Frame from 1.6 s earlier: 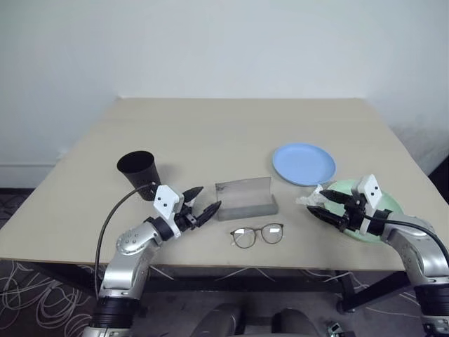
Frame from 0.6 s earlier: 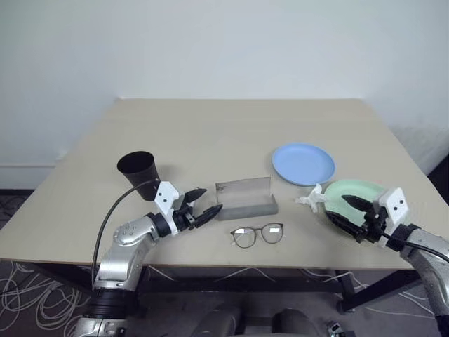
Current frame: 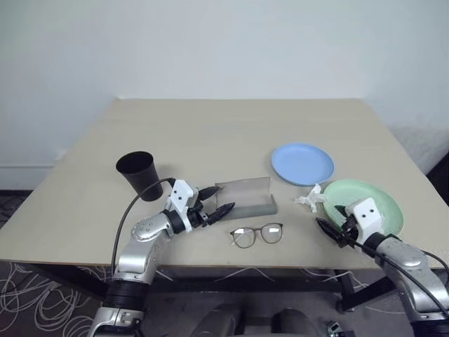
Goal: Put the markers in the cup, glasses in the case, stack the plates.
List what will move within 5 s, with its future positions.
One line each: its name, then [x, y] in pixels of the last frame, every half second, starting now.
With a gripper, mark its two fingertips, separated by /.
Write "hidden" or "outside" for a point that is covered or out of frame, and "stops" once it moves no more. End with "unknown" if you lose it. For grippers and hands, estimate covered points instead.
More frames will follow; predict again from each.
green plate: [363, 209] [368, 202] [373, 196] [366, 179] [311, 132] [303, 146] [294, 159] stops
crumpled white tissue: [311, 199] [311, 199] [311, 199] [311, 198] [309, 197] [308, 197] [307, 197] [307, 196] [307, 190] [303, 172] [298, 163]
right gripper: [335, 206]/[316, 218] [338, 201]/[324, 211] [341, 197]/[333, 204] [334, 186]/[331, 190] [290, 152]/[288, 156] [296, 159]/[292, 167] [302, 166]/[295, 179] [308, 181]/[296, 198] [308, 192]/[302, 197] [306, 173]/[301, 177] [300, 166]/[296, 171]

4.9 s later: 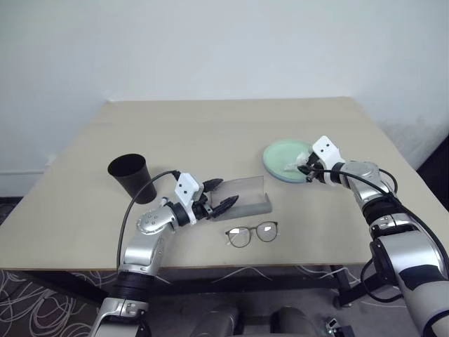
crumpled white tissue: [299, 162] [295, 165] stops
eyeglasses: [253, 234] [249, 233] [246, 232] [248, 232] [248, 232] [249, 224] [250, 212] [251, 201] [237, 183] [243, 190] [245, 192]
left gripper: [224, 180]/[239, 196] [233, 187]/[244, 206] [243, 194]/[249, 216] [247, 208]/[248, 230] [252, 219]/[252, 233] [253, 217]/[252, 223] [252, 205]/[251, 209] [251, 193]/[250, 196] [239, 178]/[238, 181] [244, 186]/[243, 189] [246, 187]/[246, 190]
right gripper: [301, 164]/[297, 167] [297, 174]/[291, 186] [293, 185]/[286, 206] [290, 188]/[282, 209] [291, 189]/[282, 210] [294, 189]/[284, 210] [296, 186]/[286, 207] [297, 183]/[288, 204] [297, 192]/[288, 213] stops

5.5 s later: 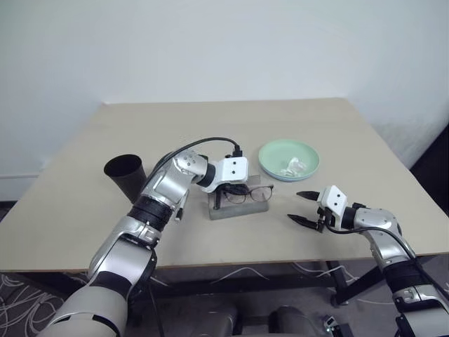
eyeglasses: [248, 194] [241, 194] [240, 197] [238, 198] [236, 199] [236, 200] [235, 200] [235, 200] [235, 200] hidden hidden
left gripper: [249, 189]/[248, 192] [243, 190]/[242, 192] [242, 192]/[241, 194] [240, 193]/[239, 196] [237, 195]/[237, 198] [237, 187]/[237, 190] [236, 166]/[235, 169] [232, 169]/[232, 172] [234, 183]/[234, 186] [235, 203]/[235, 206] [226, 181]/[229, 183]
right gripper: [295, 193]/[287, 215] [295, 195]/[286, 216] [295, 195]/[286, 216] [295, 195]/[286, 216] [293, 196]/[284, 217] [291, 195]/[283, 216] [292, 191]/[282, 212] [293, 177]/[282, 199] [295, 171]/[283, 194] [293, 168]/[281, 190] [287, 168]/[276, 190]

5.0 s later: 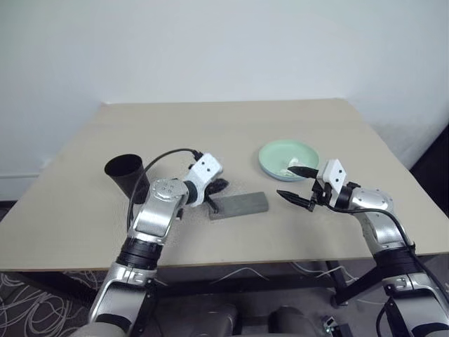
black-capped marker: [182, 205] hidden hidden hidden [167, 137] [144, 129] [124, 131] hidden hidden hidden hidden
left gripper: [226, 181]/[229, 183] [185, 181]/[205, 184] [174, 190]/[195, 192] [178, 194]/[186, 195] [170, 153]/[175, 154] [140, 122]/[146, 122] [122, 119]/[136, 121] [141, 135]/[167, 138] [162, 170]/[185, 173] [152, 194]/[170, 196] [156, 202]/[162, 202]

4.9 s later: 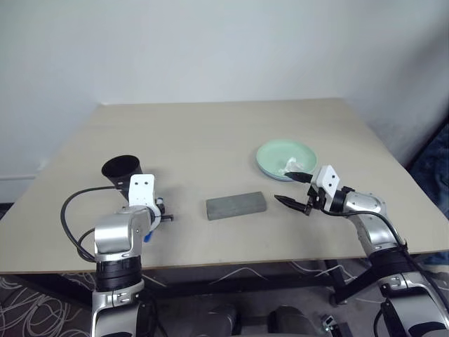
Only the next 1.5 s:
blue-capped marker: [153, 220] [173, 182] [126, 116] hidden
left gripper: [152, 210]/[157, 211] [173, 168]/[180, 169] [122, 104]/[131, 105] [119, 121]/[142, 127]

